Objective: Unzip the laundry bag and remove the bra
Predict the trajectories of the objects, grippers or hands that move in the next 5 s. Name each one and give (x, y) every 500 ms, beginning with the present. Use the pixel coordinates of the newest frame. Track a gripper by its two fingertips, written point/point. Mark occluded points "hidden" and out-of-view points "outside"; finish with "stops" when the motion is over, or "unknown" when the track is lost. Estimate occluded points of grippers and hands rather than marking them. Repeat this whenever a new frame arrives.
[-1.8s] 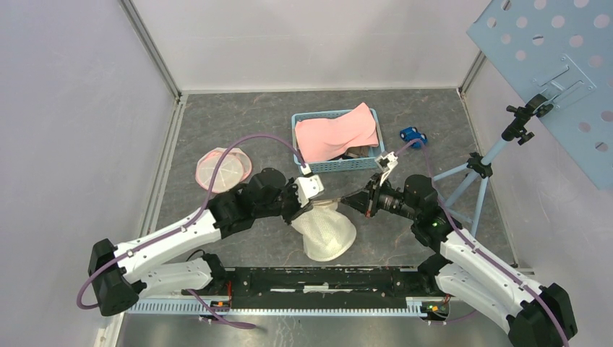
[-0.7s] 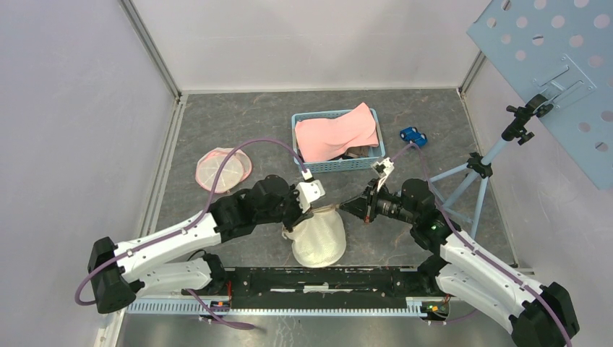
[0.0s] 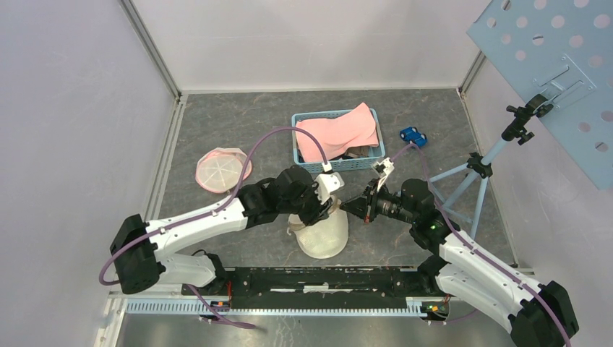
robot's left gripper: (324, 208)/(328, 216) (311, 212)/(314, 217) (324, 201)/(332, 216) (325, 205)/(325, 205) (314, 201)/(320, 213) (326, 205)/(331, 214) (317, 206)/(317, 206) (325, 194)/(335, 210) (338, 206)/(344, 211) (330, 197)/(330, 197) (322, 195)/(329, 208)
robot's right gripper: (341, 205)/(341, 205) (345, 203)/(345, 203) (342, 203)/(342, 203) (344, 199)/(344, 199) (347, 200)/(347, 200) (343, 205)/(343, 205) (348, 200)/(348, 200) (347, 199)/(347, 199) (347, 198)/(347, 198) (354, 193)/(354, 193) (350, 204)/(350, 204)

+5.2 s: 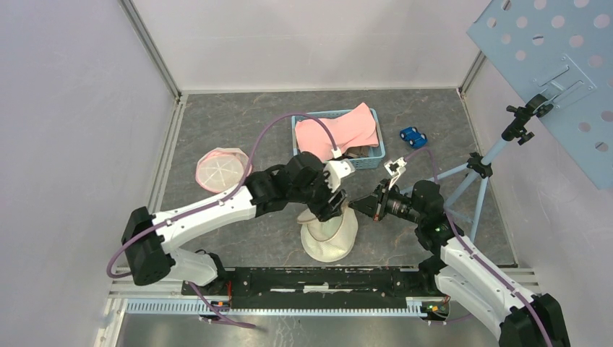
cream mesh laundry bag: (329, 232) (329, 231) (324, 222) (319, 216) (319, 216) (317, 217) (318, 219) (322, 218) (322, 210) (321, 201) (320, 201)
pale green bra: (328, 230) (328, 230) hidden hidden hidden hidden hidden (320, 223) (317, 217) (314, 210) (313, 208)
robot's left gripper: (332, 198)/(341, 214) (342, 211)/(342, 212) (320, 204)/(320, 204) (320, 195)/(329, 208) (331, 206)/(332, 209) (323, 206)/(323, 206) (316, 208)/(324, 218) (307, 223)/(311, 227) (304, 226)/(305, 227) (300, 214)/(309, 218) (303, 193)/(317, 197)
robot's right gripper: (349, 204)/(349, 204) (350, 202)/(350, 202) (356, 197)/(356, 197) (352, 200)/(352, 200) (350, 200)/(350, 200) (353, 200)/(353, 200) (351, 200)/(351, 200) (347, 217)/(347, 217) (348, 227)/(348, 227) (344, 214)/(344, 214) (346, 216)/(348, 215)

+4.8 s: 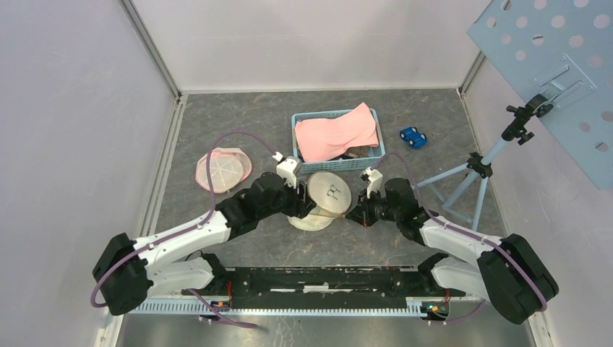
cream mesh laundry bag: (320, 201) (319, 201) (320, 199) (328, 205) (335, 211) (342, 216) stops
robot's left gripper: (302, 198)/(315, 203) (302, 189)/(315, 189) (321, 187)/(326, 187) (341, 196)/(341, 196) (352, 210)/(358, 214) (328, 199)/(346, 212) (296, 192)/(305, 195) (296, 208)/(303, 211) (294, 210)/(303, 213) (300, 205)/(308, 208) (315, 207)/(323, 209)
robot's right gripper: (346, 215)/(346, 215) (346, 218)/(353, 212) (347, 208)/(359, 199) (352, 186)/(367, 175) (357, 183)/(373, 172) (357, 180)/(374, 168) (347, 202)/(361, 194) (332, 206)/(347, 197) (330, 206)/(334, 204) (335, 205)/(335, 205) (336, 206)/(336, 206)

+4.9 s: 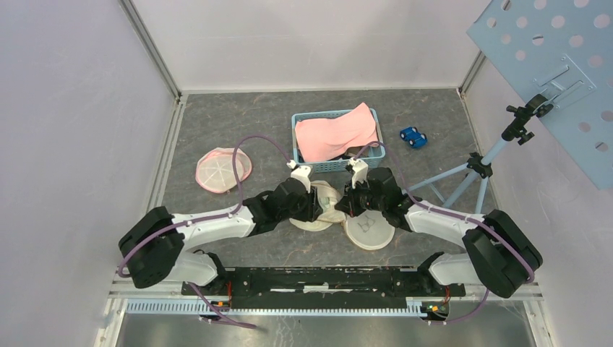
robot's left gripper: (314, 208)/(322, 210) (319, 201)/(328, 200) (322, 199)/(329, 198) (327, 198)/(327, 198) (318, 189)/(318, 189) (321, 202)/(324, 202) (331, 203)/(337, 201) (338, 198)/(342, 197) stops

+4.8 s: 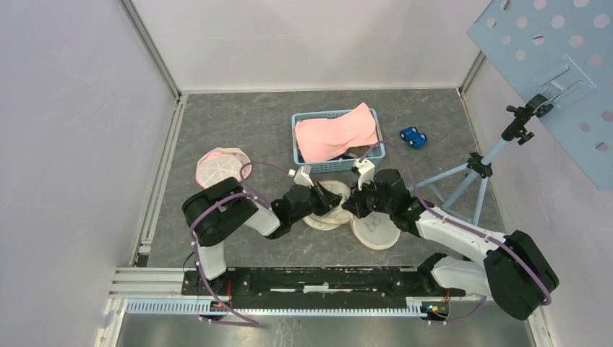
robot's left gripper: (345, 199)/(345, 199) (334, 189)/(334, 189) (343, 187)/(343, 187) (340, 176)/(340, 176) (326, 183)/(326, 183) (326, 185)/(326, 185) (327, 184)/(327, 184) (327, 183)/(327, 183) (310, 190)/(317, 182) (294, 208)/(304, 198) (302, 202)/(309, 193)
robot's right gripper: (343, 205)/(343, 205) (343, 206)/(343, 206) (339, 209)/(339, 209) (334, 209)/(341, 204) (340, 201)/(354, 190) (342, 198)/(357, 187) (334, 204)/(346, 195) (327, 206)/(339, 197) (335, 203)/(335, 203) (334, 196)/(334, 196) (335, 197)/(335, 197)

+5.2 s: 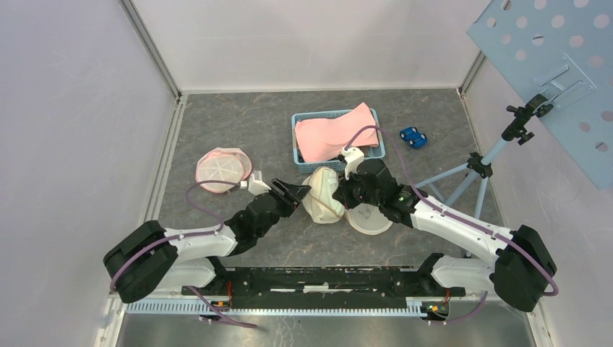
cream mesh laundry bag: (347, 203) (347, 204) (349, 206) (351, 206) (351, 203) (346, 195) stops
pale green bra: (324, 193) (324, 197) (326, 198) (328, 197) (331, 192) (332, 182) (333, 179) (328, 186) (322, 169) (323, 172) (319, 177)
robot's left gripper: (302, 195)/(309, 186) (296, 203)/(307, 191) (298, 205)/(308, 194) (306, 205)/(316, 194) (306, 204)/(319, 192) (305, 204)/(318, 192) (300, 206)/(314, 195) (294, 184)/(309, 177) (290, 185)/(306, 178) (284, 172)/(304, 171) (288, 180)/(303, 197)
robot's right gripper: (334, 195)/(334, 195) (334, 195)/(334, 195) (335, 195)/(335, 195) (335, 195)/(335, 195) (334, 183)/(334, 183) (338, 160)/(338, 160) (338, 163)/(338, 163) (338, 183)/(338, 183) (335, 160)/(335, 160) (337, 161)/(337, 161) (328, 167)/(328, 167)

